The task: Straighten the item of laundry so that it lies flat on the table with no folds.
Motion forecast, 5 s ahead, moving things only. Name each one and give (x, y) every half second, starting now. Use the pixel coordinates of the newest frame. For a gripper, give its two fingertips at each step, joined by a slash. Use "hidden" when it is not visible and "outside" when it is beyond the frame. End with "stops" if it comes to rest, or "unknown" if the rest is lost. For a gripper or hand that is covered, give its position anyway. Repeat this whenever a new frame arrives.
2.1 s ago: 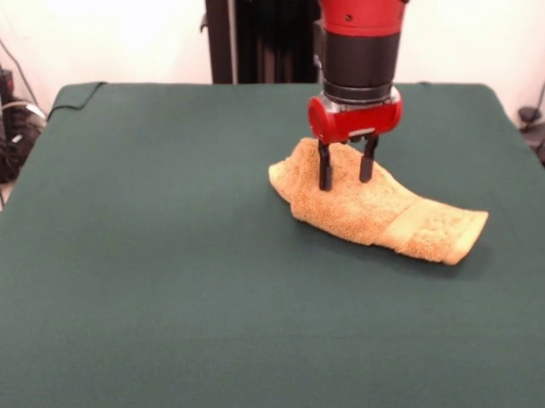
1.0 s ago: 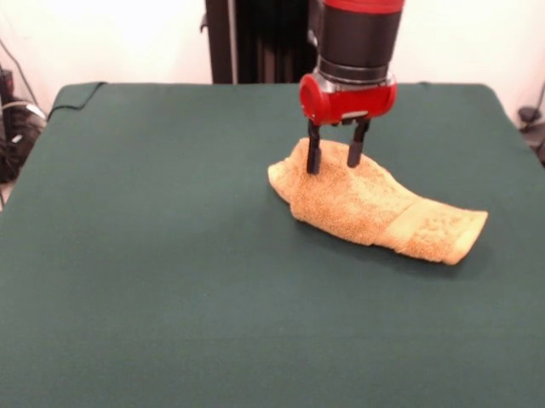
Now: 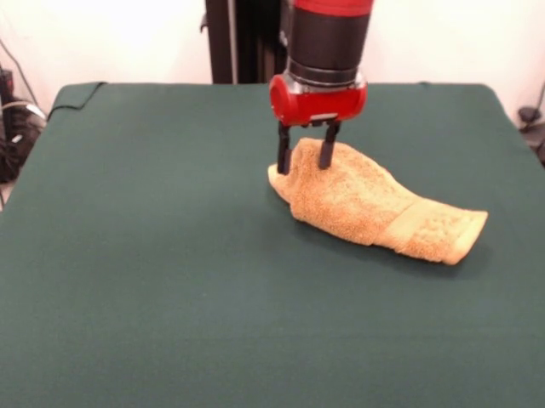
orange towel: (367, 202) (359, 198) (358, 196) (360, 195) (362, 192) (361, 190) (362, 188) (362, 183) (362, 184) (363, 184) (365, 179)
gripper: (319, 166)/(290, 170) (295, 175)/(266, 179) (297, 174)/(268, 178) (303, 168)/(275, 172) (313, 156)/(285, 161) (319, 152)/(291, 156) (325, 151)/(297, 155) (321, 160)/(311, 162) (317, 163)/(317, 163) (318, 162)/(317, 162) (329, 134)/(328, 134)

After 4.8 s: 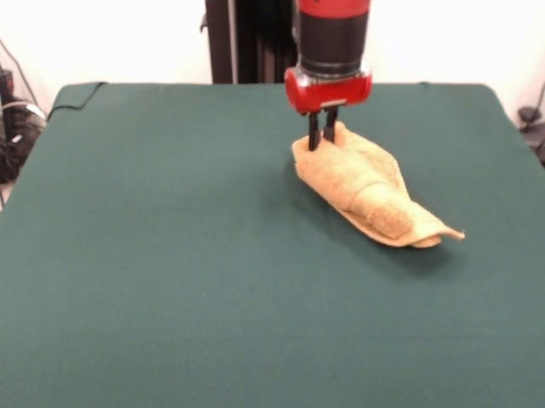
orange towel: (364, 185) (366, 168) (358, 154) (352, 138) (335, 145) (309, 183) (310, 183) (311, 181) (312, 181) (313, 182) (313, 185)
gripper: (322, 149)/(322, 149) (346, 104)/(345, 104) (363, 59)/(362, 59) (361, 41)/(361, 41) (345, 53)/(344, 53) (322, 118)/(322, 118) (340, 146)/(340, 146) (346, 145)/(346, 145) (361, 141)/(344, 145) (371, 141)/(345, 148) (375, 128)/(347, 134)

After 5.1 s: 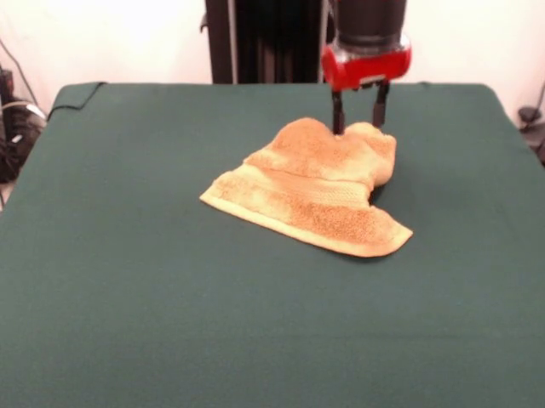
gripper: (374, 122)/(345, 128) (365, 75)/(334, 79) (331, 66)/(297, 67) (323, 89)/(288, 92) (340, 126)/(307, 132) (359, 153)/(327, 161) (376, 180)/(343, 189) (383, 188)/(348, 198) (361, 170)/(324, 179) (299, 146)/(257, 151) (271, 148)/(228, 152)

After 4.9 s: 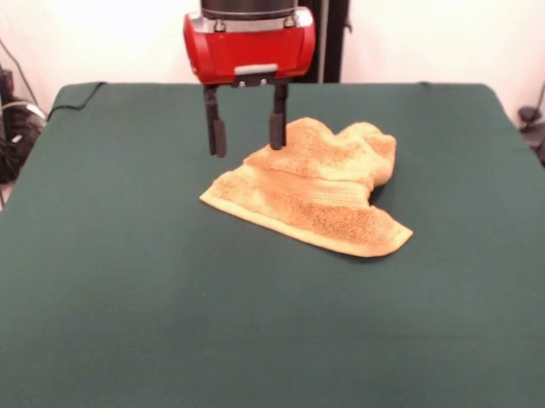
gripper: (272, 147)/(230, 151) (248, 150)/(205, 154) (265, 154)/(224, 160) (282, 158)/(244, 165) (288, 174)/(251, 182) (287, 191)/(251, 200) (285, 201)/(250, 210) (288, 197)/(256, 207) (291, 187)/(260, 197) (284, 185)/(253, 194) (283, 189)/(254, 198)

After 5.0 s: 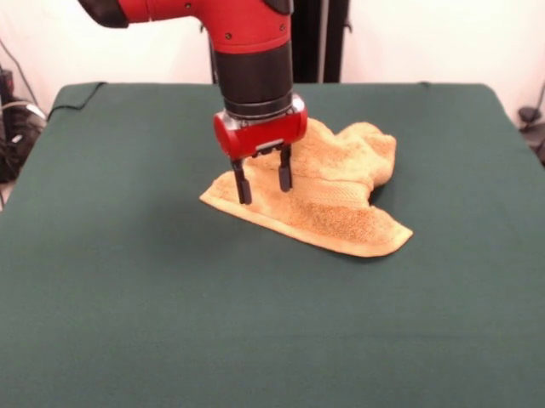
gripper: (283, 189)/(254, 198) (283, 201)/(255, 210) (280, 209)/(252, 218) (279, 212)/(254, 220) (266, 220)/(266, 220) stops

